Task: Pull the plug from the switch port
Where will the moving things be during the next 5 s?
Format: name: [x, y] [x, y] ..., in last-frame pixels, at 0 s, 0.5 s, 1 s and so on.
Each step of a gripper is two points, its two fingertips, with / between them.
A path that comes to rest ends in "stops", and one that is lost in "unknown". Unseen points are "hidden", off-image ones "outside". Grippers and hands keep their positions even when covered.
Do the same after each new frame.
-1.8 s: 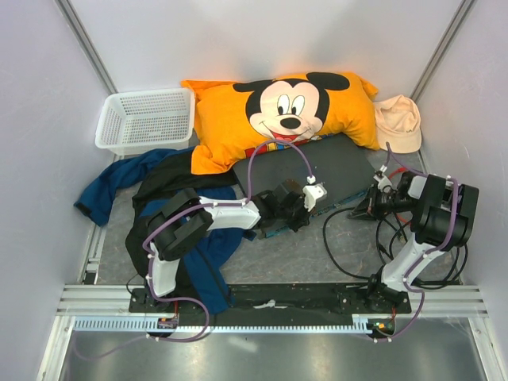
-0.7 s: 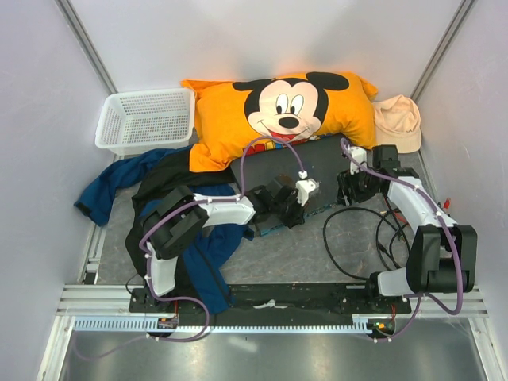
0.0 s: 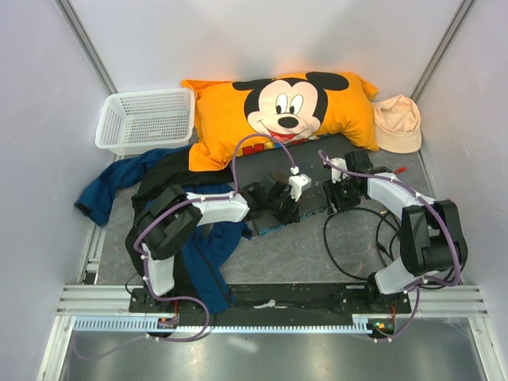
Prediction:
robot's left gripper: [298, 218]/[298, 218] [298, 218]/[298, 218] [298, 218]/[298, 218] [300, 220]/[300, 220] [309, 219]/[309, 219] [309, 214]/[309, 214] [296, 196]/[297, 198] [268, 191]/[270, 193] [265, 186]/[267, 189] [266, 206]/[269, 209] [270, 203]/[272, 205]
robot's right gripper: [329, 213]/[338, 209] [332, 209]/[332, 209] [335, 211]/[335, 211] [339, 214]/[339, 214] [374, 255]/[374, 255] [391, 229]/[391, 229] [400, 206]/[400, 206] [382, 177]/[406, 178] [328, 185]/[346, 184] [321, 212]/[334, 218] [331, 213]/[337, 216]

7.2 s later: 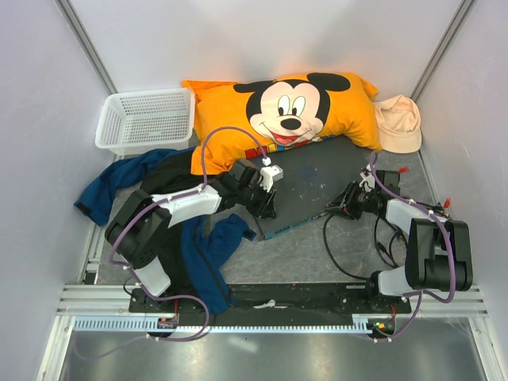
robot's right gripper: [326, 207]/[329, 210] [329, 213]/[333, 216] [325, 212]/[329, 216] [321, 212]/[321, 212] [324, 213]/[324, 213] [324, 216]/[327, 220] [326, 199]/[329, 200] [324, 203]/[329, 204] [324, 221]/[329, 223] [326, 211]/[328, 214] [325, 209]/[328, 213]

